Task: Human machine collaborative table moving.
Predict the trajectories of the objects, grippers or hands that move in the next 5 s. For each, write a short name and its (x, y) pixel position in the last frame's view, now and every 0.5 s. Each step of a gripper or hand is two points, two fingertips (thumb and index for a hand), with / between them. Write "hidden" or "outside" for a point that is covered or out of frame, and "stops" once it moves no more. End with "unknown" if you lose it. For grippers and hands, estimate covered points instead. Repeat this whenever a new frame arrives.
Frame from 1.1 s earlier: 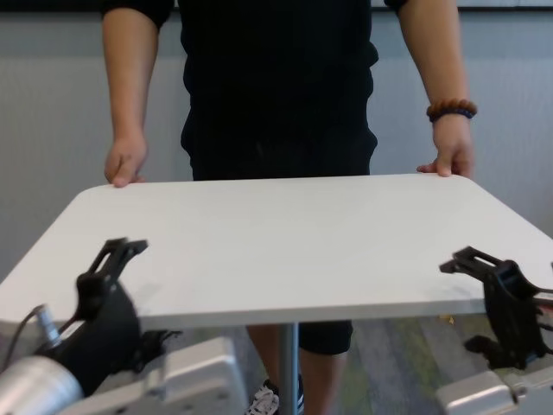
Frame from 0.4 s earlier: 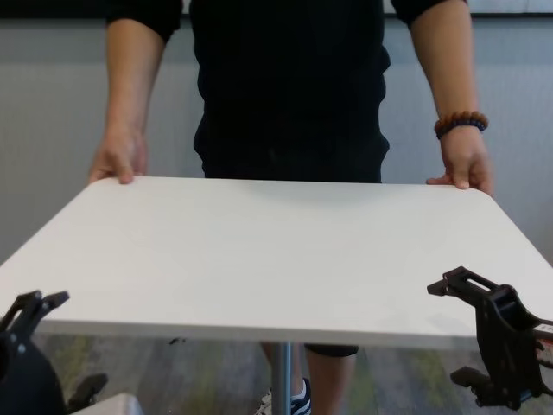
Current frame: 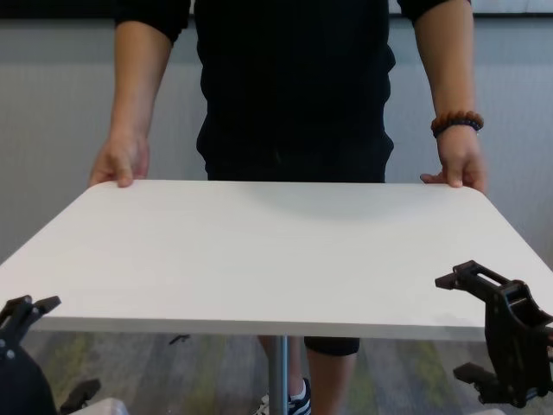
left gripper: (59, 300)/(98, 383) (34, 307)/(83, 392) (0, 318)/(48, 399) (0, 324)/(41, 391) (0, 316)/(55, 374) (0, 272)/(48, 324) (0, 240)/(86, 291) (69, 253)/(161, 308) (104, 201)/(190, 254) (104, 194)/(184, 247) (95, 198)/(175, 250)
right gripper: (436, 282)/(455, 372) (436, 270)/(439, 365) (431, 264)/(419, 363) (452, 227)/(404, 328) (451, 210)/(388, 307) (474, 156)/(392, 250) (478, 169)/(387, 250) (467, 150)/(376, 223) (443, 113)/(359, 185) (426, 124)/(349, 201) (425, 130)/(350, 207)
hand on the left: (124, 184)/(93, 189) (117, 191)/(87, 195) stops
hand on the right: (455, 185)/(480, 192) (447, 181)/(473, 188) stops

